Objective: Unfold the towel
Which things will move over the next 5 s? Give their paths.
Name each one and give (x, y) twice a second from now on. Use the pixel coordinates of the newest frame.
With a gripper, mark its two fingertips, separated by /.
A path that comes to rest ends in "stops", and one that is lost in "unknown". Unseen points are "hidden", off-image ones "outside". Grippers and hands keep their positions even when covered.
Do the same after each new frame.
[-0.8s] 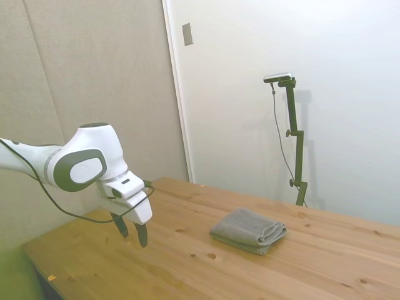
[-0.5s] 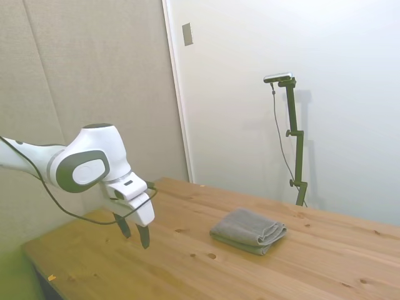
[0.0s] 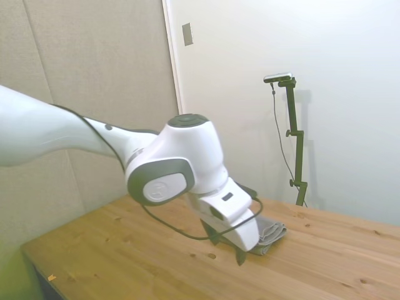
gray towel: (248, 231) (248, 231) (248, 231) (248, 231) (248, 231) (247, 231) (245, 227) (242, 224) (236, 223) (231, 223) (221, 220)
gripper: (249, 260)/(225, 240) (289, 255)/(263, 234) (263, 249)/(241, 231) (263, 248)/(241, 230) (259, 245)/(241, 230) (259, 241)/(241, 226) (244, 212)/(244, 212) (221, 192)/(221, 192) (203, 190)/(203, 190) (186, 198)/(186, 198) (183, 194)/(183, 194)

